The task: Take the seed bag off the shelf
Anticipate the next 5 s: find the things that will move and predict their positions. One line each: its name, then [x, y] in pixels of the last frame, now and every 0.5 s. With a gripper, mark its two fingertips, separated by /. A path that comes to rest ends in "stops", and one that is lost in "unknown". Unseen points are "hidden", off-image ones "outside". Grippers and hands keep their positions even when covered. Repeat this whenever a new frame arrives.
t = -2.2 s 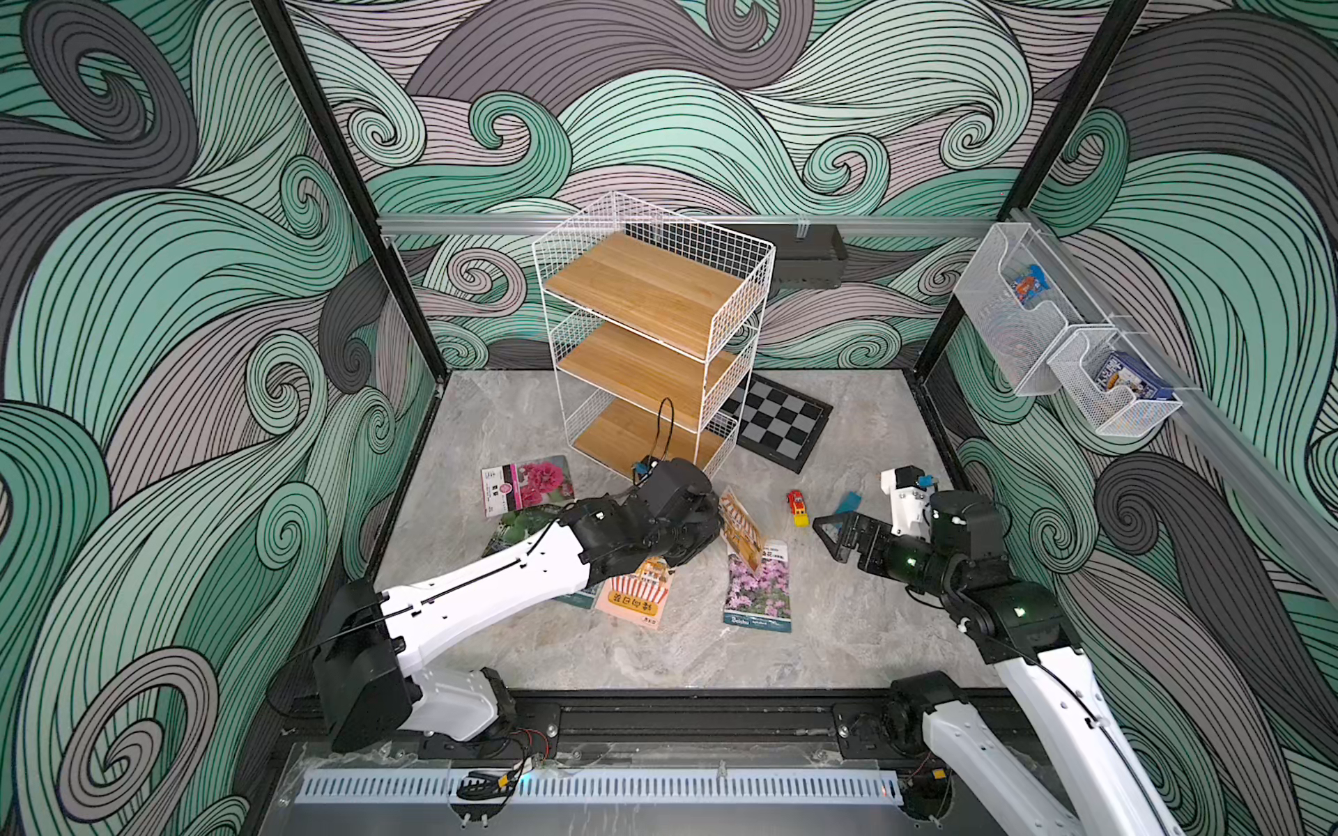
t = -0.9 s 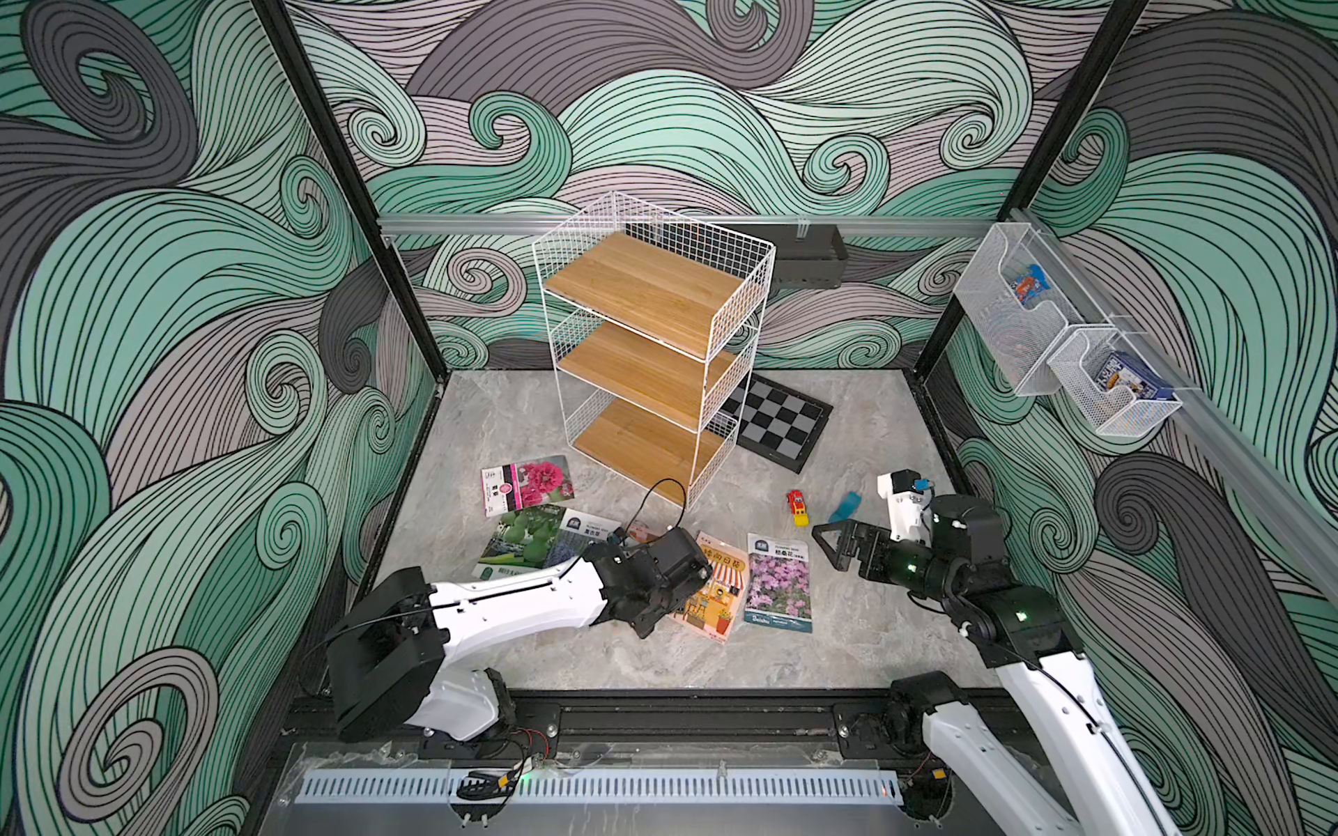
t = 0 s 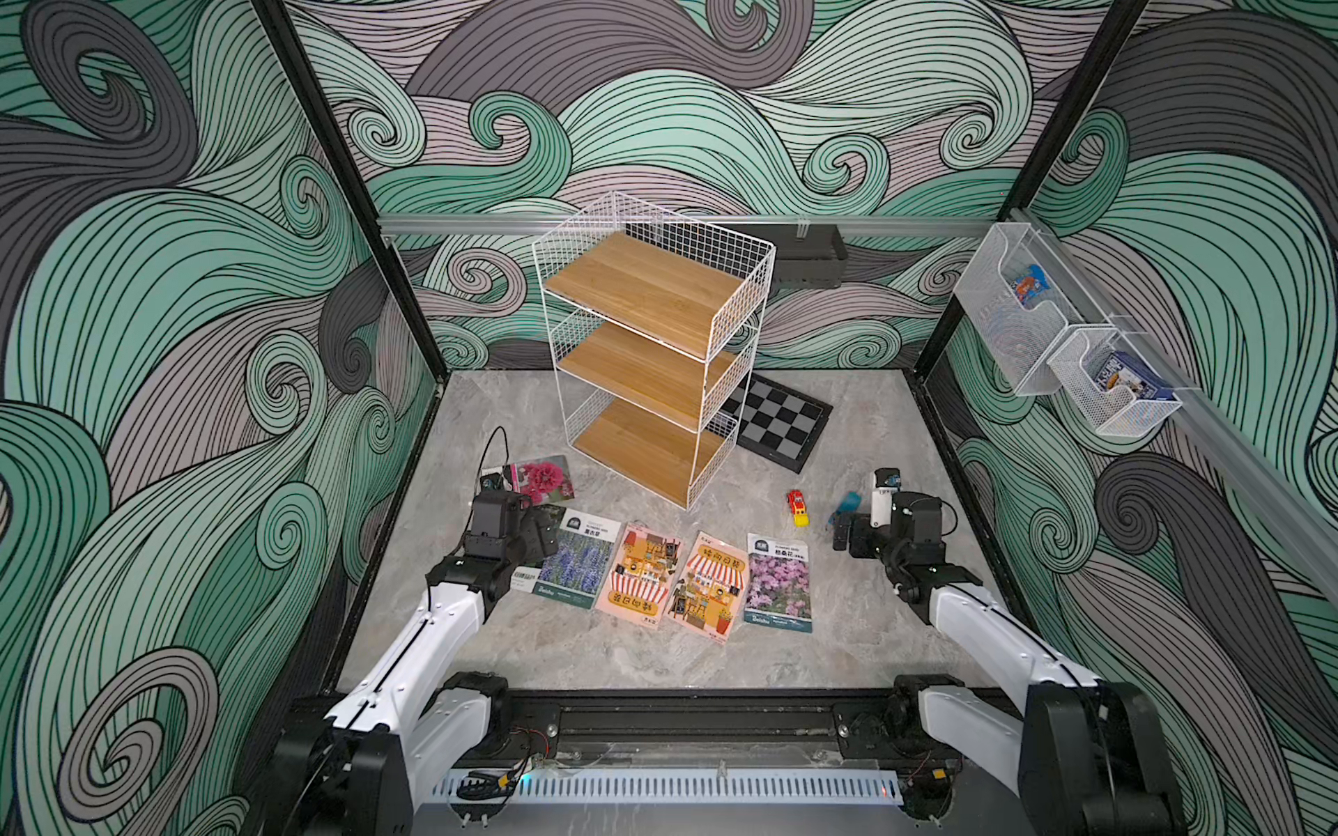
robot's left gripper: [495, 539]/[547, 525] [492, 492]/[540, 485] [508, 480]/[553, 478] stops
robot's right gripper: [840, 514]/[892, 517] [830, 478]/[880, 476] [829, 483]/[877, 483] [827, 474]/[876, 472] stops

